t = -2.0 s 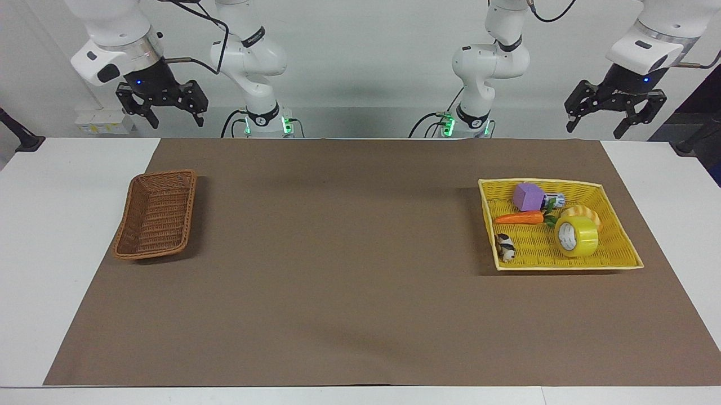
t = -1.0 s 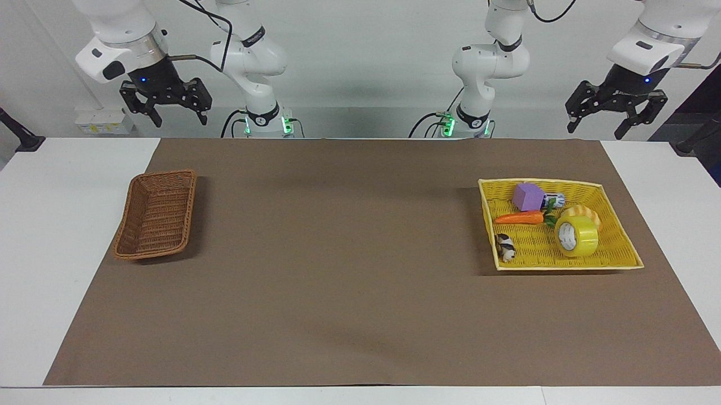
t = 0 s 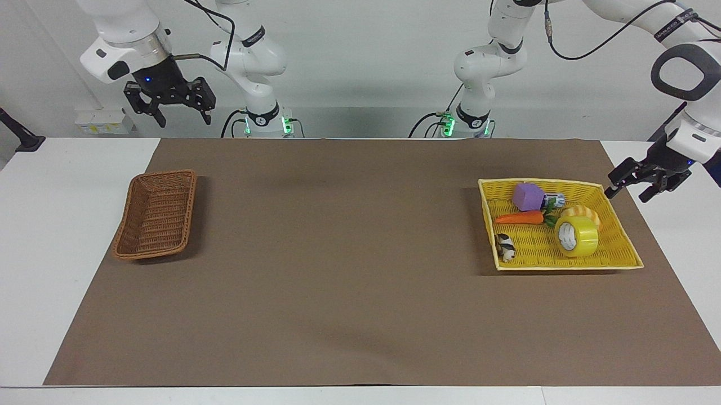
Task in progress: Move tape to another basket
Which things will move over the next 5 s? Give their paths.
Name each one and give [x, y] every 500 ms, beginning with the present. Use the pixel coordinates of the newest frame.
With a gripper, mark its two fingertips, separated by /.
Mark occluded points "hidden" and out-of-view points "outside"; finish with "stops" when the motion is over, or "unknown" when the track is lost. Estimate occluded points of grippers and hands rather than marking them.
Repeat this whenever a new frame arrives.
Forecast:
yellow tape roll: [577, 236] [577, 236] [577, 236] [577, 236] [577, 236] [577, 236] [583, 236] [556, 220] [497, 215] [467, 213] [381, 180]
robot's left gripper: [609, 195]/[642, 199] [599, 220]/[624, 223] [600, 227]/[617, 229] [597, 228]/[615, 230] [581, 231]/[605, 235] [576, 235]/[595, 238] [581, 235]/[597, 238] [563, 216]/[580, 221] [494, 211]/[504, 217] [451, 199]/[456, 207] [394, 175]/[398, 185]
robot's right gripper: [165, 124]/[207, 121] [165, 124]/[207, 121] [165, 124]/[207, 121] [165, 124]/[207, 121] [165, 124]/[207, 121] [165, 124]/[207, 121] [165, 124]/[207, 121] [171, 129]/[212, 126] [211, 155]/[245, 147] [252, 171]/[278, 155] [287, 175]/[311, 155]

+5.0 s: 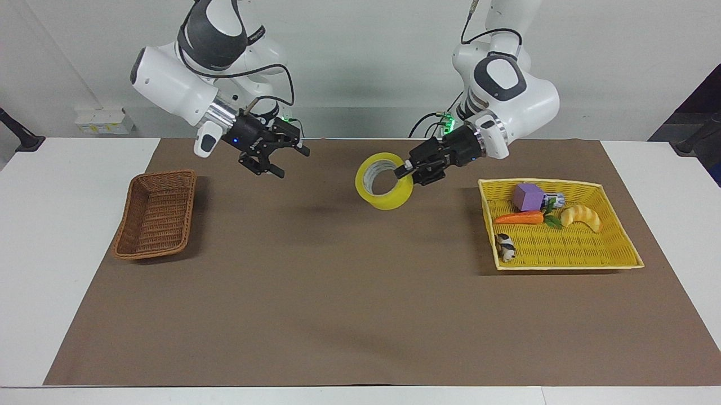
yellow tape roll: [384, 181] [351, 168] [341, 162] [337, 159] [338, 159] [337, 160] [316, 171] [289, 178] [216, 187] [178, 190] [161, 201]
robot's left gripper: [401, 177]/[404, 187] [362, 162]/[367, 173] [348, 154]/[354, 165] [346, 151]/[352, 162] [347, 151]/[353, 163] [348, 142]/[358, 162] [369, 158]/[381, 177] [399, 183]/[416, 200] [429, 197]/[453, 211] [473, 201]/[507, 212] [526, 172]/[566, 179]
robot's right gripper: [283, 175]/[306, 155] [303, 175]/[327, 157] [309, 178]/[332, 161] [325, 182]/[340, 174] [328, 180]/[338, 175] [329, 180]/[335, 178] [304, 186]/[311, 184] [259, 192]/[266, 191] [204, 193]/[212, 193] [162, 194]/[169, 195] [144, 206]/[153, 206]

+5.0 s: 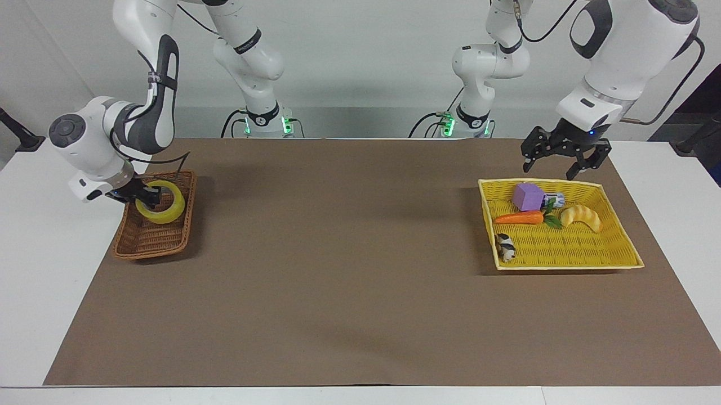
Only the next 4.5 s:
robot's left gripper: [528, 170]/[568, 177] [540, 139]/[582, 146] [536, 137]/[578, 144] [541, 140]/[583, 146] stops
robot's right gripper: [143, 207]/[153, 207] [121, 205]/[154, 205] [110, 205]/[149, 206] [137, 194]/[178, 201] [151, 180]/[191, 183] [150, 169]/[191, 172] [153, 145]/[195, 145] [159, 134]/[200, 133] [158, 129]/[198, 128] [157, 128]/[197, 127]

